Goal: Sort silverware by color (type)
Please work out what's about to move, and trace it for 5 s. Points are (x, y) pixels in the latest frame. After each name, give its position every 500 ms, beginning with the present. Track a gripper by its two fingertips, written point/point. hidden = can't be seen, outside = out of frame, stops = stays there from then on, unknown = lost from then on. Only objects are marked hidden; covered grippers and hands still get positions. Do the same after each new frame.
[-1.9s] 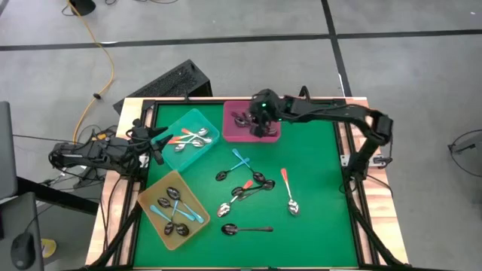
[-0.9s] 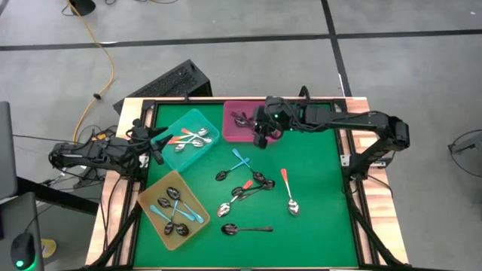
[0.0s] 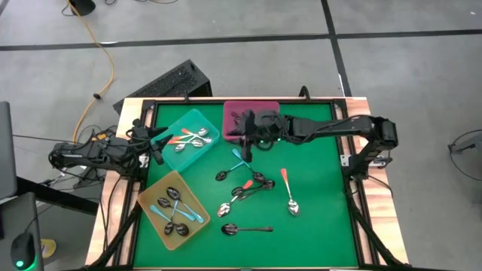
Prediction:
robot's left gripper: (168, 128)/(173, 135) (169, 129)/(173, 136) (169, 130)/(173, 136) (169, 130)/(173, 136) (169, 130)/(173, 136) (169, 130)/(173, 136) (169, 130)/(173, 136) (169, 130)/(173, 136) (170, 131)/(174, 137) (171, 129)/(174, 135) (167, 145)/(164, 154)
robot's right gripper: (225, 142)/(226, 136) (215, 161)/(215, 154) (214, 167)/(214, 160) (226, 184)/(226, 177) (239, 201)/(239, 194) (259, 215)/(259, 209) (262, 219)/(262, 212) (258, 212)/(259, 205) (252, 206)/(253, 200) stops

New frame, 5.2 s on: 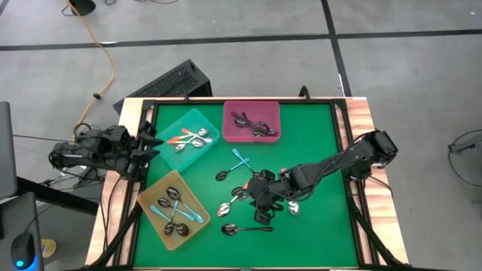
robot's left gripper: (163, 143)/(160, 151) (170, 136)/(169, 142) (168, 128)/(168, 133) (169, 129)/(169, 137) (167, 132)/(167, 142) (169, 135)/(170, 145) (169, 133)/(170, 143) (169, 132)/(170, 141) stops
robot's right gripper: (250, 205)/(251, 199) (253, 205)/(254, 198) (253, 201)/(253, 194) (245, 181)/(247, 169) (260, 177)/(267, 166) (253, 172)/(260, 162) (247, 174)/(252, 164) (247, 169)/(253, 159) (243, 167)/(248, 157) (257, 225)/(255, 211) (261, 240)/(259, 226)

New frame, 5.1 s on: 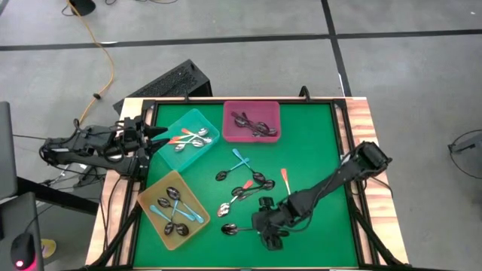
black spoon: (246, 229) (246, 229) (246, 229) (246, 229) (246, 229) (246, 229) (246, 229) (246, 229) (245, 226) (245, 222) (245, 214)
robot's right gripper: (260, 238)/(258, 224) (254, 231)/(251, 217) (251, 235)/(248, 221) (253, 233)/(252, 221) (253, 225)/(253, 223) (247, 231)/(246, 223) (248, 232)/(246, 220) (248, 236)/(247, 224) (249, 228)/(248, 225) (249, 226)/(249, 226) (248, 216)/(248, 215)

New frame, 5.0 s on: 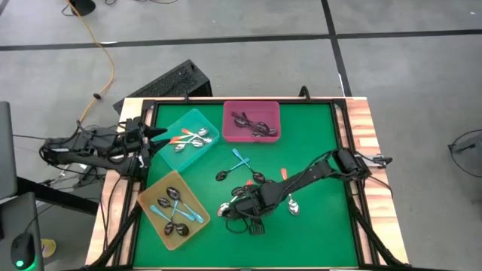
black spoon: (245, 214) (242, 201) (242, 169) (245, 140) (247, 122) (247, 120) (247, 120) (247, 123) (246, 125) (247, 126) (246, 133)
robot's right gripper: (248, 216)/(248, 215) (245, 200)/(245, 199) (245, 167)/(245, 167) (248, 136)/(248, 135) (249, 114)/(249, 114) (250, 115)/(250, 115) (249, 116)/(249, 115) (247, 119)/(247, 119) (248, 123)/(248, 122) stops

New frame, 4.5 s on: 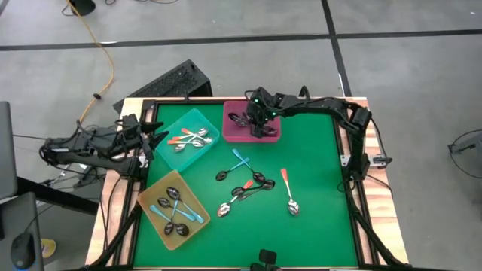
robot's right gripper: (249, 123)/(249, 122) (249, 125)/(250, 123) (247, 116)/(247, 114) (267, 118)/(267, 116) (286, 116)/(287, 113) (286, 142)/(286, 139) (271, 152)/(271, 150) (253, 164)/(252, 161) (249, 169)/(249, 166) (249, 171)/(248, 169) (248, 167)/(248, 164)

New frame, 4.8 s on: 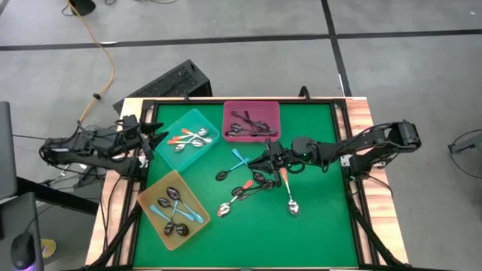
robot's right gripper: (248, 167)/(248, 165) (248, 166)/(247, 164) (248, 165)/(247, 160) (244, 157)/(243, 149) (257, 133)/(255, 124) (268, 122)/(268, 112) (266, 114)/(266, 104) (266, 116)/(266, 106) (259, 122)/(258, 112) (264, 129)/(265, 120) (259, 148)/(260, 140)

